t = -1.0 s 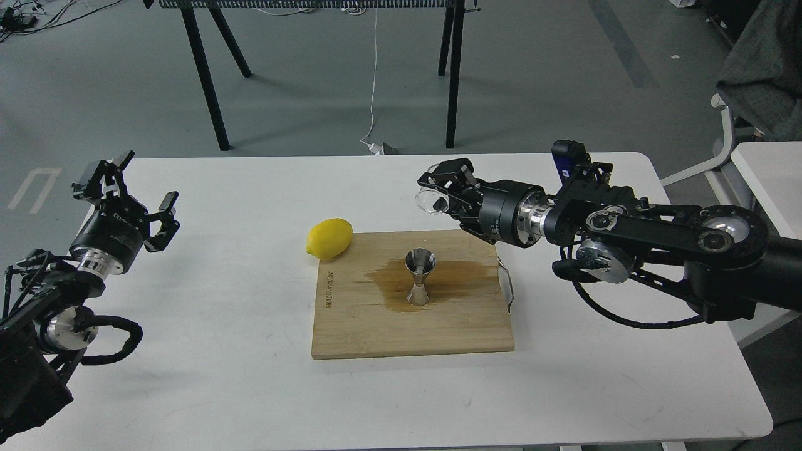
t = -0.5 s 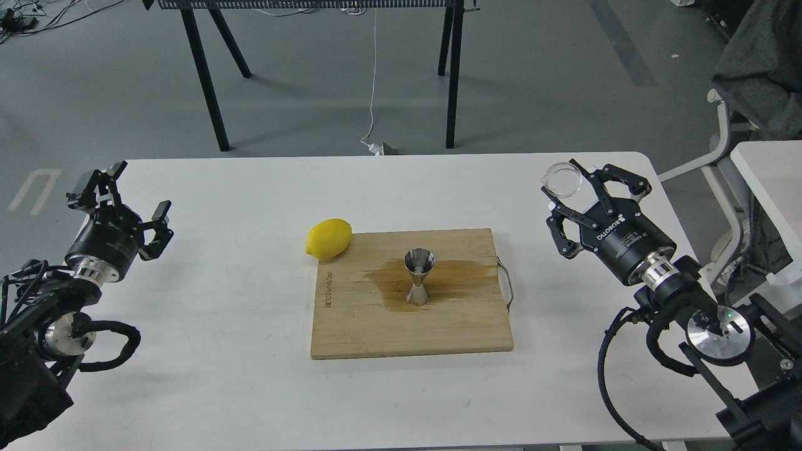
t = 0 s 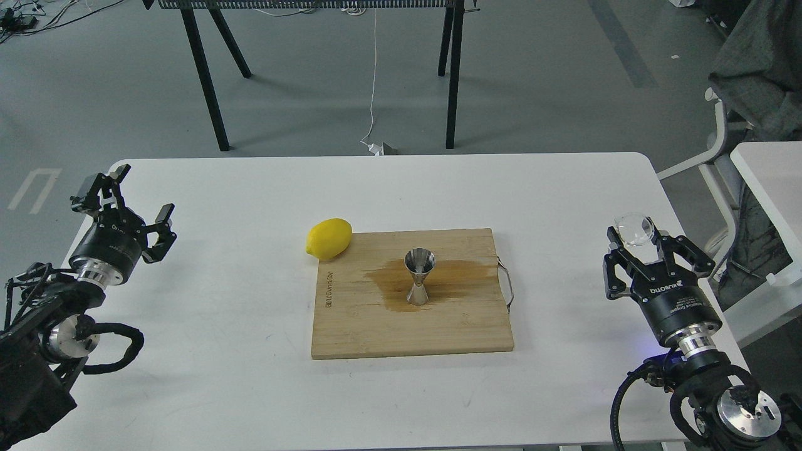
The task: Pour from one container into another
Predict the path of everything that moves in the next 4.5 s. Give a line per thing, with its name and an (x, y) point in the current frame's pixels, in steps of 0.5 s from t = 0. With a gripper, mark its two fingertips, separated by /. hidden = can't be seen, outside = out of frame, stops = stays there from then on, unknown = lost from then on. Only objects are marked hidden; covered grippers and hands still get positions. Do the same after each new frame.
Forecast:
small clear glass cup: (635, 237) (647, 266) (645, 269) (636, 275) (626, 279) (617, 283) (612, 283) stops
robot's right gripper: (644, 222)/(620, 228) (656, 254)/(633, 258) (656, 259)/(633, 261) (646, 264)/(621, 266) (635, 268)/(609, 271) (634, 272)/(605, 276) (635, 273)/(591, 279) (639, 282)/(589, 290) (701, 271)/(642, 293) (721, 148)/(659, 177)

